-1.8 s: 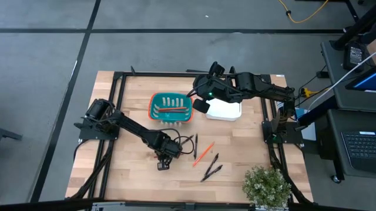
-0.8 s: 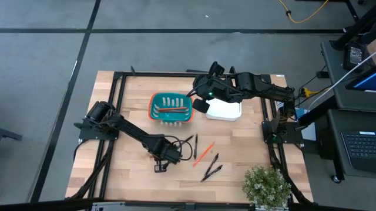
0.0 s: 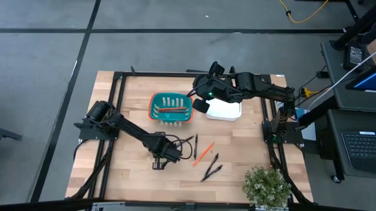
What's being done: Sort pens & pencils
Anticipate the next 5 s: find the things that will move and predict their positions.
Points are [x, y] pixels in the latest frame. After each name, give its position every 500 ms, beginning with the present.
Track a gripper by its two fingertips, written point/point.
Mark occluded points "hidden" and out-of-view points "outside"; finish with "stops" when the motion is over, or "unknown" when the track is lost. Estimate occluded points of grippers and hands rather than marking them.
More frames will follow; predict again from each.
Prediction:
teal basket with orange rim: [171, 107] [171, 107] [171, 107] [171, 107] [171, 107] [171, 107] [171, 107] [171, 104] [171, 100] stops
robot's left gripper: [161, 153]/[161, 153] [162, 145]/[162, 145] [161, 131]/[161, 131] [145, 131]/[145, 131] [129, 140]/[129, 140] [119, 144]/[119, 144] [117, 146]/[117, 146] [114, 148]/[114, 148] stops
robot's right gripper: [196, 87]/[198, 82] [196, 87]/[198, 82] [203, 88]/[205, 84] [191, 112]/[192, 107] [175, 143]/[174, 139] [165, 145]/[165, 142] [162, 135]/[164, 132] [162, 142]/[164, 139] [160, 155]/[162, 151] [164, 153]/[166, 150] [167, 148]/[169, 145]

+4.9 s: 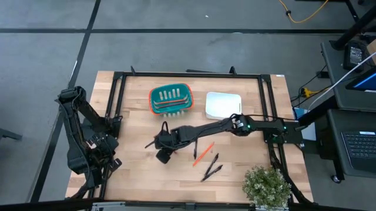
robot's right gripper: [166, 149]/[168, 146] [167, 148]/[170, 145] [168, 150]/[170, 147] [168, 150]/[170, 147] [169, 149]/[171, 148] [171, 150]/[172, 149] [170, 152]/[170, 151] [169, 154]/[170, 153] [170, 154]/[172, 152] [172, 156]/[174, 154] [174, 157]/[176, 155]

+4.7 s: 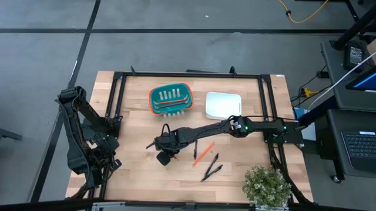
red pencil: [167, 150] [169, 149] [170, 149] [172, 147] stops
robot's right gripper: [172, 156]/[174, 154] [176, 156]/[178, 154] [177, 154]/[179, 153] [180, 153]/[181, 152] [186, 150]/[187, 150] [186, 151]/[186, 151] [184, 153]/[186, 151] [185, 152]/[185, 152] [185, 151]/[185, 151] [185, 151]/[185, 151] [184, 154]/[184, 154]

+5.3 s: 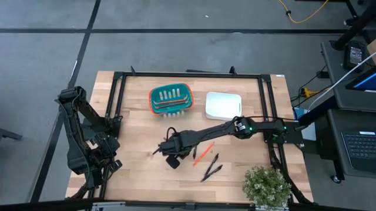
red pencil: [173, 146] [175, 137] [177, 127] [175, 113] [173, 100] [172, 92] [170, 94] [173, 96] [172, 98] stops
robot's right gripper: [182, 154]/[182, 154] [184, 148]/[184, 148] [186, 138]/[186, 138] [186, 121]/[186, 121] [180, 105]/[180, 105] [177, 99]/[177, 99] [177, 101]/[177, 101] [180, 101]/[180, 100] [180, 103]/[180, 103] stops

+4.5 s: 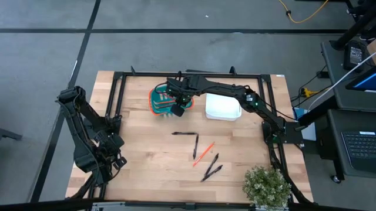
robot's left gripper: [119, 146]/[119, 146] [119, 146]/[119, 146] [120, 146]/[120, 146] [120, 148]/[120, 148] [136, 167]/[136, 167] [172, 166]/[172, 166] [194, 159]/[194, 159] [203, 152]/[203, 152] [203, 155]/[203, 155] stops
robot's right gripper: [180, 103]/[180, 102] [178, 105]/[178, 104] [177, 100]/[178, 99] [176, 114]/[177, 113] [198, 143]/[199, 142] [203, 105]/[204, 104] [207, 97]/[207, 97] [206, 105]/[207, 105] [210, 105]/[210, 105] stops

